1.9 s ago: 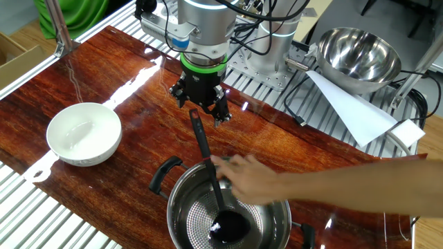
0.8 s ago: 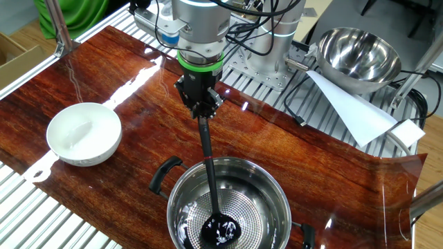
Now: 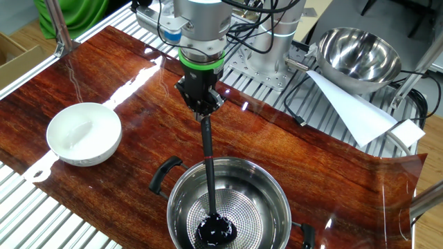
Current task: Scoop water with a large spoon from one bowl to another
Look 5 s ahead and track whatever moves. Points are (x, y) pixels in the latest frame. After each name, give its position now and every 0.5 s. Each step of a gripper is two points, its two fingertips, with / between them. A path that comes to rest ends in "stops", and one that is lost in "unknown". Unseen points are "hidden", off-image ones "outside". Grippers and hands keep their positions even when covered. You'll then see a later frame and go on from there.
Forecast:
gripper: (199, 119)/(199, 119) (201, 120)/(201, 120) (204, 119)/(204, 119) (207, 121)/(202, 117) (211, 128)/(191, 115) (218, 135)/(184, 116) (216, 142)/(182, 123) (216, 144)/(182, 126) (218, 148)/(184, 129) (218, 151)/(184, 132) (218, 153)/(185, 135)

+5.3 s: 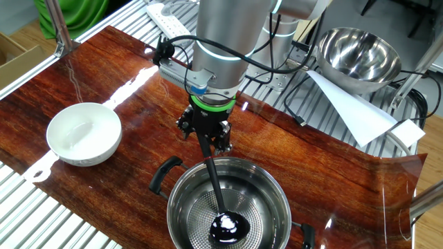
black ladle: (216, 185) (216, 185) (216, 185) (216, 185) (216, 185) (215, 185) (215, 186) (206, 186) (201, 188) stops
gripper: (215, 153)/(188, 138) (215, 154)/(188, 139) (216, 158)/(190, 143) (217, 162)/(191, 147) (217, 164)/(191, 150) (217, 164)/(192, 151) (215, 163)/(195, 153) (214, 162)/(199, 154) (213, 160)/(205, 156) stops

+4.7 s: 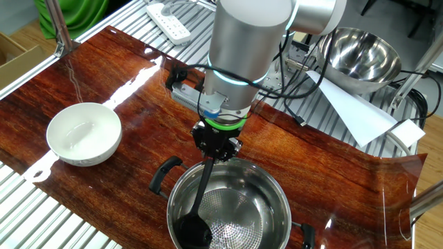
black ladle: (202, 188) (202, 189) (203, 188) (204, 187) (206, 186) (207, 184) (209, 181) (214, 172) (215, 168) (217, 165) (219, 163)
gripper: (215, 162)/(207, 158) (215, 162)/(207, 157) (218, 162)/(210, 158) (219, 161)/(212, 157) (222, 160)/(215, 156) (225, 159)/(218, 154) (228, 157)/(221, 152) (233, 150)/(227, 146) (235, 147)/(229, 142) (236, 145)/(230, 140) (239, 142)/(233, 137)

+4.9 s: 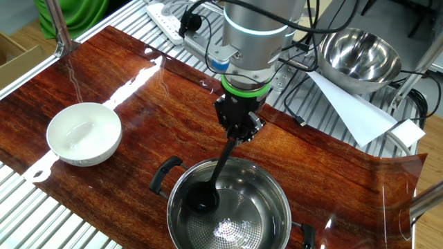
black ladle: (219, 163) (220, 161) (221, 159) (221, 158) (221, 156) (221, 155) (221, 153) (221, 152) (219, 154) (218, 155) (213, 153)
gripper: (238, 143)/(232, 138) (239, 141)/(233, 136) (238, 141)/(232, 136) (239, 138)/(233, 133) (241, 135)/(235, 130) (241, 132)/(235, 127) (241, 130)/(234, 125) (240, 131)/(234, 126) (238, 132)/(232, 126) stops

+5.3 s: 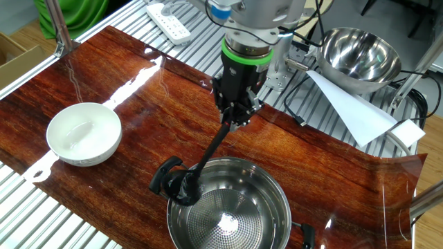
black ladle: (207, 151) (206, 151) (206, 149) (204, 145) (204, 141) (201, 139) (198, 136) (194, 132) (190, 127) (187, 123) (184, 117)
gripper: (233, 130)/(227, 125) (230, 130)/(224, 124) (228, 128)/(222, 122) (226, 123)/(220, 118) (225, 120)/(218, 115) (223, 117)/(217, 112) (220, 112)/(214, 107) (215, 108)/(209, 102) (211, 103)/(205, 98) (207, 96)/(201, 91) (200, 90)/(193, 85)

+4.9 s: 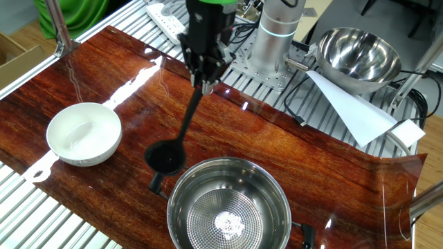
black ladle: (186, 118) (177, 113) (170, 110) (163, 108) (157, 106) (153, 103) (151, 102) (150, 100) (147, 95) (142, 96) (139, 97)
gripper: (204, 92)/(198, 87) (194, 87)/(188, 83) (187, 82)/(181, 78) (178, 80)/(172, 76) (174, 76)/(167, 72) (167, 74)/(160, 70) (166, 73)/(160, 69) (163, 72)/(156, 68) (160, 68)/(154, 64) (155, 66)/(149, 63) (151, 68)/(145, 65)

